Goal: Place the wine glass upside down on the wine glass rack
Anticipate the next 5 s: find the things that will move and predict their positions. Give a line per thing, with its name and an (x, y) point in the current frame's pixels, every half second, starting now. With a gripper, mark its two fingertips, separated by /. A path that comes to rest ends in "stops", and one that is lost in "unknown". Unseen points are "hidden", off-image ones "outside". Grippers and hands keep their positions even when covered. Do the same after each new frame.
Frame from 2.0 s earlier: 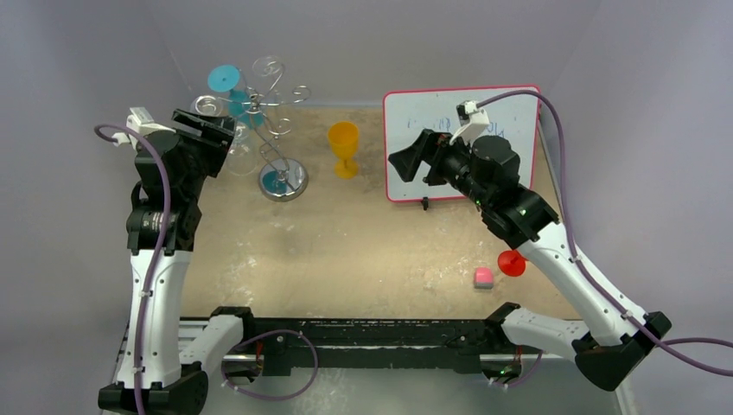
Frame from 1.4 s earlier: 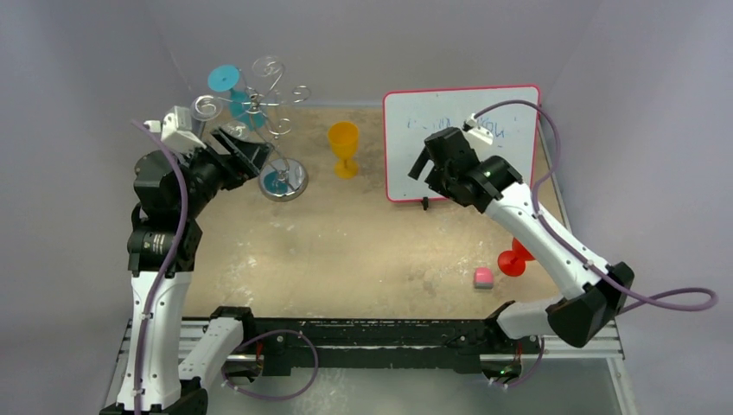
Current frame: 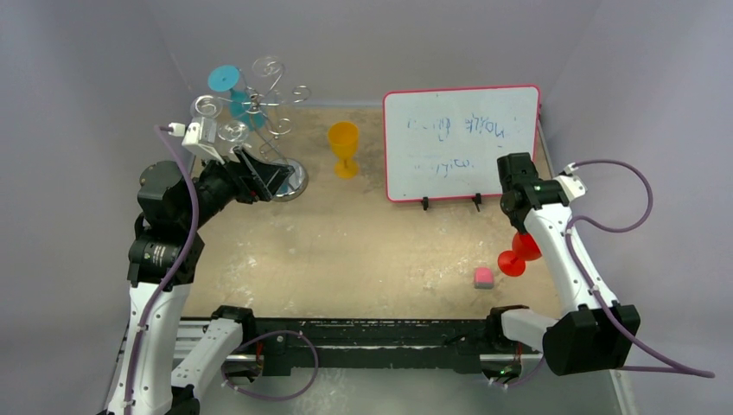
red wine glass: (521, 253) (519, 251) (517, 238) (517, 207) (501, 174) (460, 161) (415, 179) (384, 205) (364, 218) (352, 218) (347, 217)
robot's left gripper: (268, 166)/(291, 167) (267, 166)/(291, 166) (266, 165)/(289, 165) (260, 156)/(284, 156) (253, 146)/(279, 150) (262, 146)/(289, 162) (286, 166)/(305, 199) (299, 201)/(306, 239) (305, 217)/(308, 251) (308, 228)/(309, 252) (310, 238)/(310, 252)
robot's right gripper: (522, 212)/(530, 225) (525, 218)/(526, 220) (526, 216)/(527, 217) (536, 190)/(537, 191) (522, 160)/(523, 160) (468, 157)/(468, 156) (432, 177)/(432, 177) (418, 203)/(418, 203) (393, 208)/(393, 207) (383, 206)/(383, 205) (378, 203)/(378, 202)

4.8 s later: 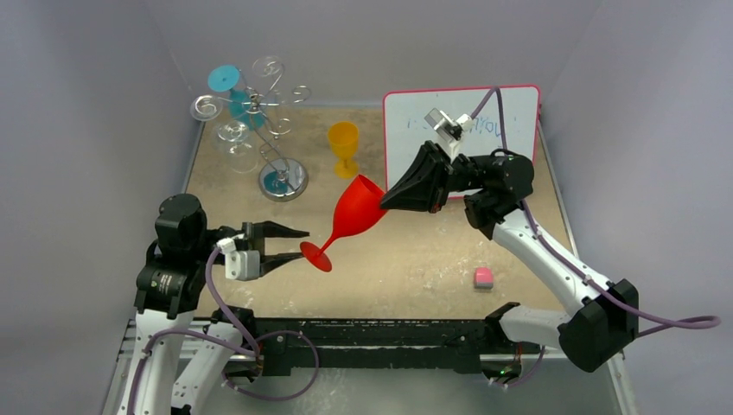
red wine glass: (348, 218) (346, 217) (345, 215) (344, 213) (323, 191) (305, 160) (268, 98) (300, 102) (317, 107) (311, 120) (302, 128)
robot's left gripper: (310, 235)/(310, 251) (310, 239)/(310, 252) (310, 241)/(310, 253) (312, 252)/(311, 255) (308, 242)/(309, 245) (305, 212)/(306, 214) (274, 124)/(275, 126) (294, 98)/(295, 98) (307, 102)/(307, 102) (304, 108)/(304, 107) (295, 110)/(296, 108)
robot's right gripper: (379, 204)/(379, 203) (375, 199)/(375, 198) (372, 195)/(371, 195) (367, 187)/(366, 185) (374, 187)/(371, 157) (382, 172)/(392, 144) (383, 172)/(395, 145) (382, 172)/(395, 145) (383, 170)/(398, 143) (387, 170)/(403, 142) (393, 170)/(410, 141)

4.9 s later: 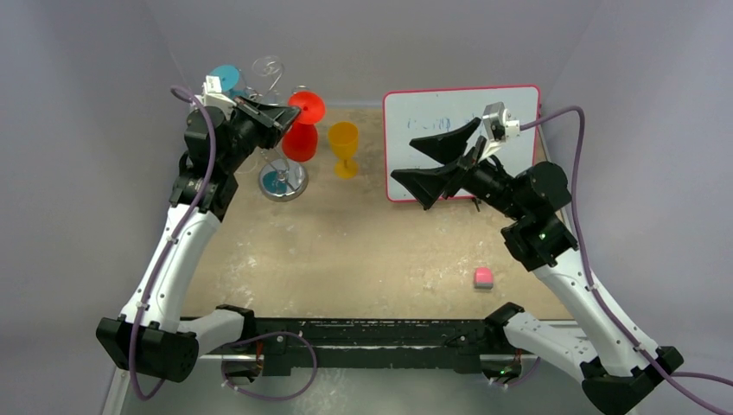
red wine glass: (302, 127) (296, 132) (290, 135) (284, 137) (277, 139) (269, 137) (270, 140) (275, 143) (282, 145) (289, 148) (289, 151)
robot's left gripper: (296, 109)/(297, 108) (288, 110)/(289, 108) (282, 113)/(283, 112) (277, 114)/(277, 112) (273, 113)/(273, 111) (259, 111)/(259, 110) (260, 119)/(261, 117) (265, 126)/(266, 124) (275, 129)/(276, 126) (275, 139)/(279, 129) (256, 150)/(274, 135)
robot's right gripper: (393, 170)/(410, 141) (393, 170)/(411, 141) (397, 169)/(415, 139) (398, 170)/(416, 140) (398, 170)/(416, 140) (398, 168)/(416, 137) (398, 168)/(416, 137) (397, 167)/(417, 137) (394, 161)/(416, 138) (401, 144)/(430, 135) (384, 138)/(412, 130)

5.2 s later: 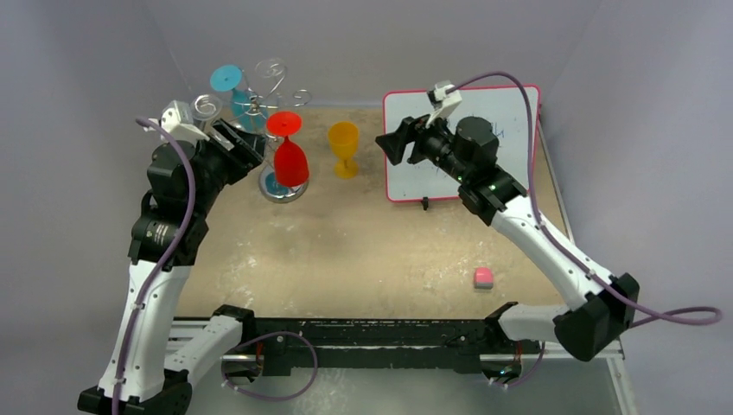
yellow wine glass: (344, 148) (344, 148) (344, 148) (344, 148) (344, 148) (344, 149) (350, 148) (357, 147) (366, 155) (373, 168) (369, 184)
robot's left gripper: (241, 151)/(264, 136) (207, 159)/(234, 148) (177, 165)/(206, 152) (159, 167)/(189, 153) (146, 172)/(177, 156) (144, 173)/(175, 158) (145, 173)/(175, 158) (156, 168)/(186, 155) (178, 160)/(210, 154) (228, 153)/(265, 161) (266, 161)/(296, 190)
robot's right gripper: (377, 138)/(401, 127) (360, 126)/(375, 111) (347, 148)/(354, 126) (348, 160)/(346, 136) (346, 163)/(343, 146) (346, 155)/(343, 142) (345, 151)/(345, 150) (353, 157)/(353, 157) (364, 168)/(364, 168) (377, 186)/(377, 185) (383, 194)/(383, 193)

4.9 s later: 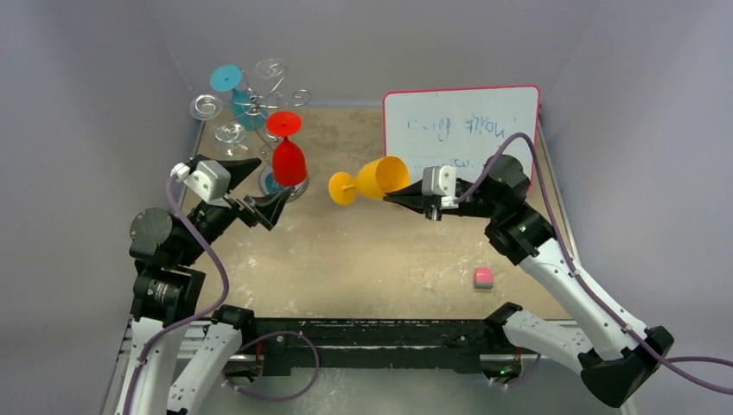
yellow wine glass: (371, 181) (360, 195) (355, 220) (351, 219) (344, 220) (341, 222) (334, 213) (325, 201) (305, 151) (277, 67) (324, 65)
robot's left gripper: (261, 158)/(293, 183) (285, 184)/(304, 221) (301, 213)/(308, 251) (308, 234)/(309, 264) (309, 245)/(309, 261) (309, 258)/(309, 261) (308, 258)/(308, 261) (307, 253)/(307, 255) (301, 201)/(302, 204) (286, 94)/(288, 95) (320, 67)/(320, 67)
robot's right gripper: (383, 196)/(384, 195) (376, 199)/(376, 198) (381, 214)/(381, 213) (380, 211)/(379, 211) (372, 207)/(372, 206) (368, 203)/(367, 201) (366, 200)/(358, 177) (370, 194)/(365, 158) (368, 189)/(371, 152) (378, 189)/(383, 150) (391, 190)/(400, 146)

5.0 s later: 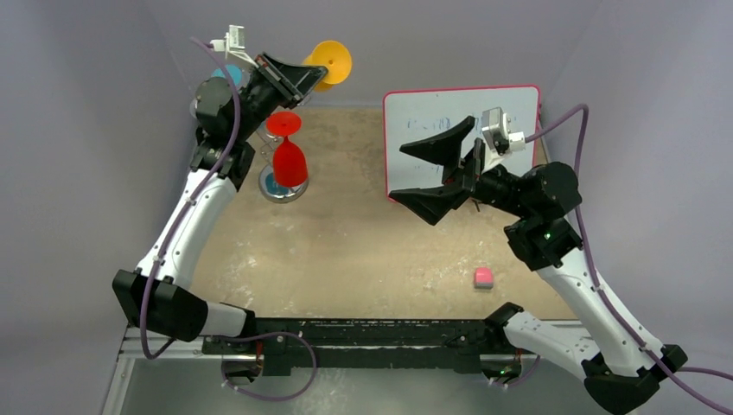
yellow wine glass: (328, 65) (340, 60) (331, 69) (318, 81) (306, 91) (298, 92) (293, 99) (294, 106) (298, 110) stops
robot's left gripper: (324, 68)/(324, 67) (335, 60)/(336, 59) (330, 63)/(330, 62) (315, 70)/(315, 68) (303, 75)/(303, 74) (295, 78)/(296, 77) (291, 84)/(292, 82) (290, 93)/(290, 91) (296, 96)/(296, 94) stops

